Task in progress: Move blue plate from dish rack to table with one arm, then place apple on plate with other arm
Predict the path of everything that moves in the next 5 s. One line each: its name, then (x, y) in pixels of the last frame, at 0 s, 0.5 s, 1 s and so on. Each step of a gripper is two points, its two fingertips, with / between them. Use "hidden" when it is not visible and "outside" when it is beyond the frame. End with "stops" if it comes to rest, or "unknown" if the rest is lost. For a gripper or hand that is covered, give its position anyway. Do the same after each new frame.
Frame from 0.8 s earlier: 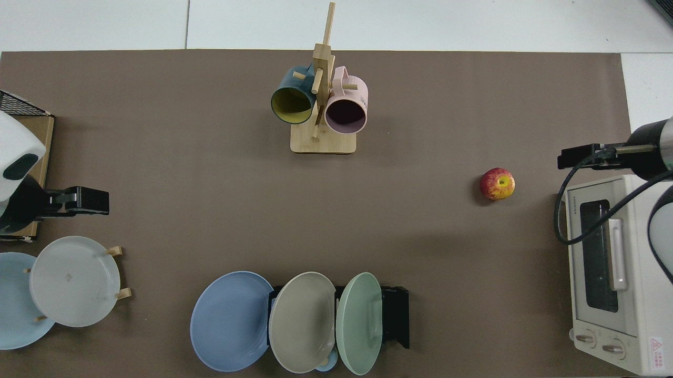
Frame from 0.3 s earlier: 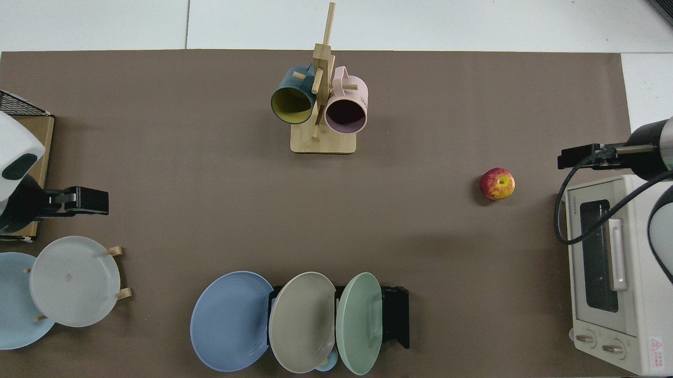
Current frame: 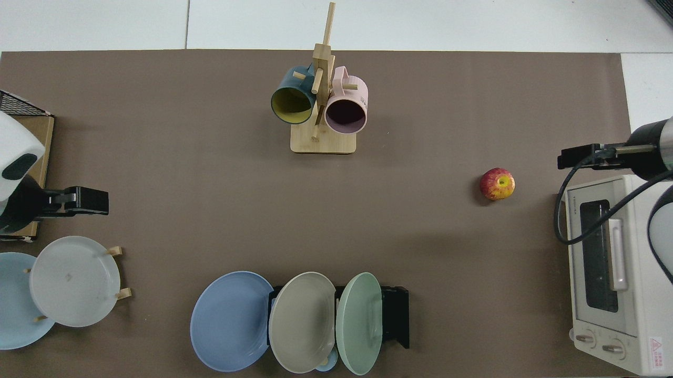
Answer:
blue plate: (232, 321) (232, 321) (232, 321) (232, 321) (232, 321) (233, 321) (225, 310) (204, 277) (235, 215) (282, 216) (327, 218)
robot's left gripper: (104, 210)/(42, 217) (105, 210)/(43, 217) (141, 242)/(80, 244) (206, 298)/(152, 300) (219, 315)/(171, 316) (207, 319)/(188, 318) (191, 312)/(186, 312) (152, 263)/(147, 264) (231, 220)/(228, 222) (296, 232)/(292, 234) (300, 229)/(292, 233)
robot's right gripper: (615, 164)/(562, 163) (615, 164)/(562, 163) (615, 164)/(562, 163) (615, 164)/(562, 163) (615, 164)/(562, 163) (596, 180)/(545, 181) (553, 194)/(510, 193) (525, 190)/(487, 190) (513, 191)/(477, 191) (502, 190)/(476, 191) (514, 177)/(486, 177)

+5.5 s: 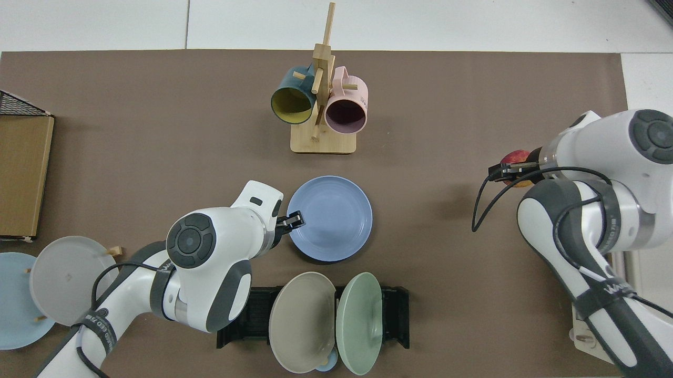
red apple: (518, 168) (449, 188) (373, 210) hidden hidden (328, 227) stops
robot's left gripper: (279, 213)/(243, 228) (184, 210)/(132, 220) (91, 214)/(30, 218) (94, 213)/(35, 216) (98, 213)/(38, 216) stops
robot's right gripper: (537, 182)/(506, 182) (468, 196)/(436, 197) (379, 223)/(348, 220) (348, 231)/(320, 228) (344, 234)/(318, 230) (343, 229)/(306, 221) (382, 203)/(337, 196) (489, 156)/(440, 159) (571, 148)/(521, 154) (597, 164)/(543, 170) (606, 175)/(551, 181)

